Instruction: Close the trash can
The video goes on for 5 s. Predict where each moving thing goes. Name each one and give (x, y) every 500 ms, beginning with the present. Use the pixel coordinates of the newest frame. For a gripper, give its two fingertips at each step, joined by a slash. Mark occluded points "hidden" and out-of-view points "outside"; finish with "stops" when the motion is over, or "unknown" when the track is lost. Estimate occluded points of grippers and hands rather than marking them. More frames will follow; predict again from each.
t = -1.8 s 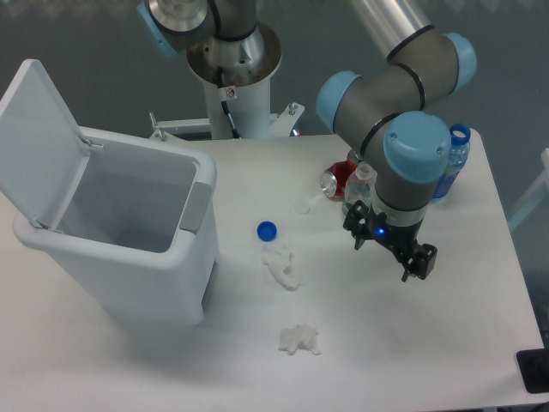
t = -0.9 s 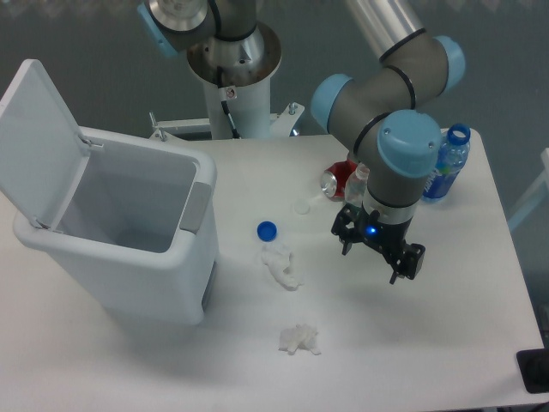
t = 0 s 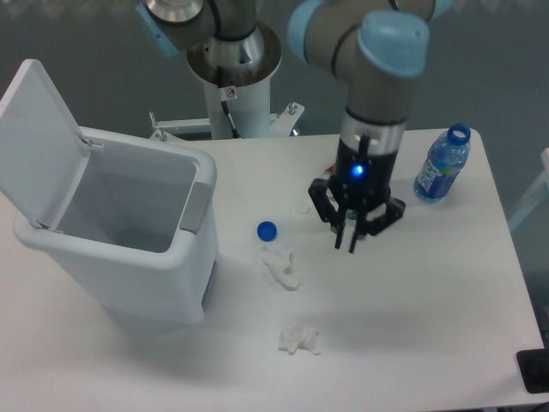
white trash can lid: (37, 144) (37, 144) (37, 144) (37, 144) (37, 144) (37, 144) (37, 144) (39, 145) (44, 147) (62, 153) (77, 159)
gripper: (347, 248)/(343, 247) (302, 203)/(302, 203) (195, 147)/(195, 147) (91, 104)/(91, 104) (29, 79)/(29, 79) outside outside outside (19, 102)/(19, 102) (54, 120)/(54, 120) (75, 125)/(75, 125)

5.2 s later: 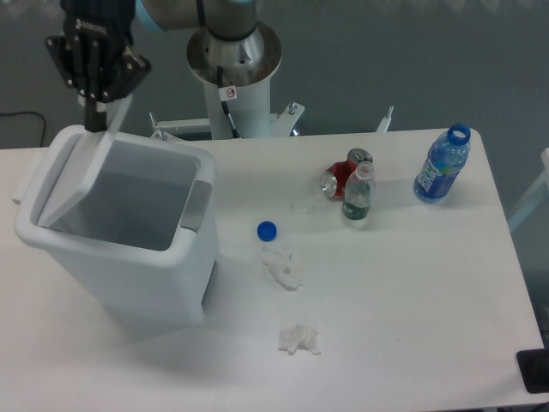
white trash can lid: (83, 162) (97, 178) (104, 185) (103, 183) (91, 175) (39, 143) (37, 143) (37, 143) (37, 143) (50, 148) (76, 158)
gripper: (93, 130)/(93, 130) (128, 165)/(128, 165) (169, 194)/(169, 194) (179, 204)/(179, 204) (179, 202)/(179, 202) (173, 162)/(173, 162) (32, 68)/(32, 68) outside outside (23, 116)/(23, 116) (82, 137)/(82, 137)

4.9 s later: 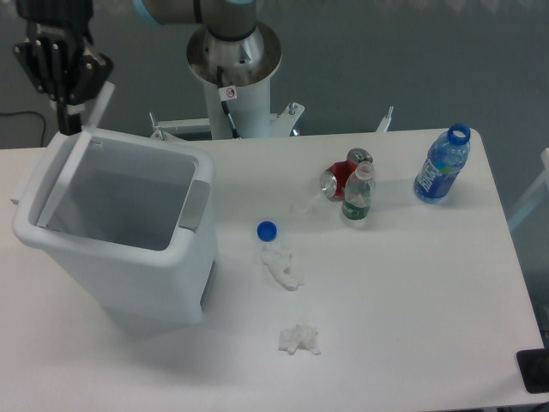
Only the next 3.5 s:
white trash can lid: (73, 155) (88, 167) (101, 180) (109, 189) stops
gripper: (71, 135)/(71, 135) (108, 147)/(108, 147) (133, 177)/(133, 177) (164, 204)/(164, 204) (170, 211)/(170, 211) (168, 207)/(163, 206) (243, 209)/(179, 195) (345, 252)/(291, 234)

